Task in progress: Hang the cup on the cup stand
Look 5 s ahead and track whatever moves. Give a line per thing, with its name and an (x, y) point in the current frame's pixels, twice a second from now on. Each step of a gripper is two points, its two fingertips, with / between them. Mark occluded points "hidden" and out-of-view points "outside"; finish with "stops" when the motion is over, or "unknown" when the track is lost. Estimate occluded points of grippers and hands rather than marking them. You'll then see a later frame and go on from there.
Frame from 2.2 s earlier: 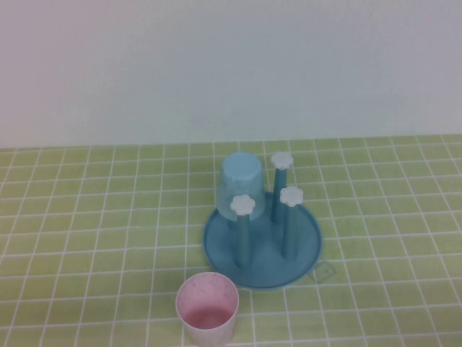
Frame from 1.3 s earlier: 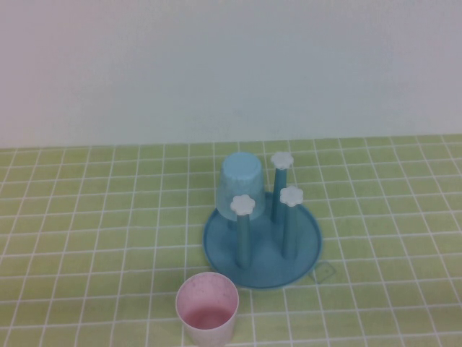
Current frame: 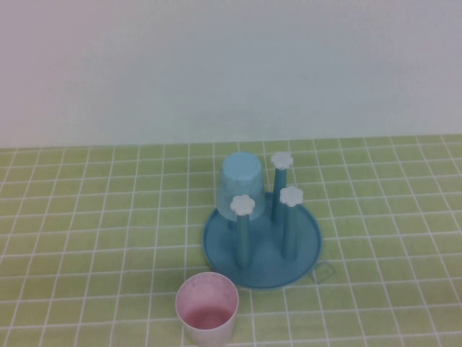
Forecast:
pink plastic cup: (207, 309) (207, 309) (207, 309) (207, 309) (207, 309) (206, 323) (279, 319) (400, 296) (455, 290) (461, 289) (461, 289)
robot's left gripper: outside outside (54, 189)/(89, 198) (149, 247)/(175, 258) (176, 274)/(199, 291) (183, 316)/(187, 319) (277, 277)/(277, 277) (452, 277)/(452, 277) (457, 279)/(457, 280) outside outside

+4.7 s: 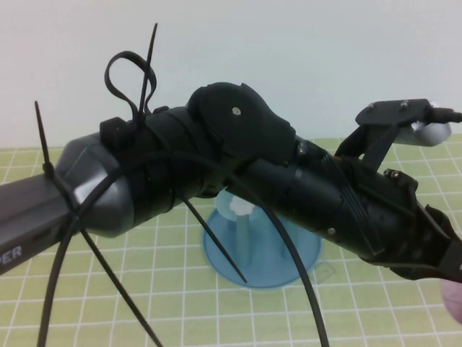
pink plastic cup: (461, 287) (461, 291) (461, 291) (461, 287) hidden hidden hidden hidden hidden hidden (461, 146)
robot's left gripper: outside outside outside (449, 255)/outside outside outside outside outside outside outside outside

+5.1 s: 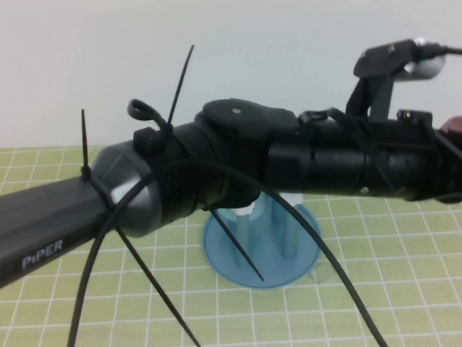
pink plastic cup: (461, 146) (459, 121) (451, 112) hidden hidden hidden hidden hidden hidden hidden (375, 56)
robot's left gripper: outside outside outside outside outside outside outside outside outside (417, 141)/(417, 141) (205, 60)/(205, 60)
robot's right gripper: outside outside outside outside outside outside outside outside outside outside (360, 33)/(390, 27)

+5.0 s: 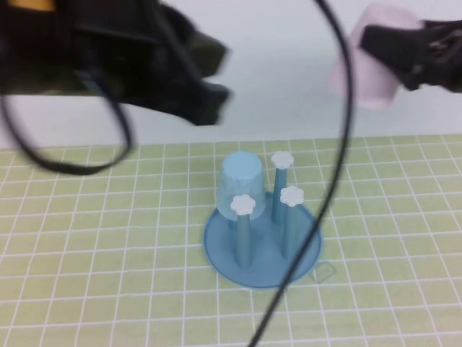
pink plastic cup: (375, 56) (283, 132) (288, 129) (283, 158) (287, 173) (285, 173) stops
robot's left gripper: (205, 60)/(205, 60) (149, 115)/(149, 115) (151, 125)/(151, 125) (160, 112)/(160, 113) (160, 89)/(160, 89) (118, 128)/(118, 128) (63, 234)/(63, 234) (64, 300)/(64, 300) stops
robot's right gripper: (360, 33)/(390, 27) (260, 123)/(286, 103) (262, 126)/(291, 102) (258, 156)/(284, 134) (255, 161)/(286, 138) (302, 40)/(312, 35) outside outside outside outside outside

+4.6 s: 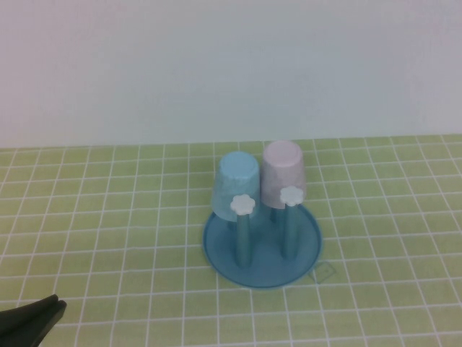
robot's left gripper: (63, 301)/(63, 301) (63, 301)/(63, 301) (63, 301)/(63, 301) (63, 301)/(64, 301) (63, 301)/(64, 301) (63, 301)/(64, 301) (65, 306)/(65, 306) outside outside outside outside

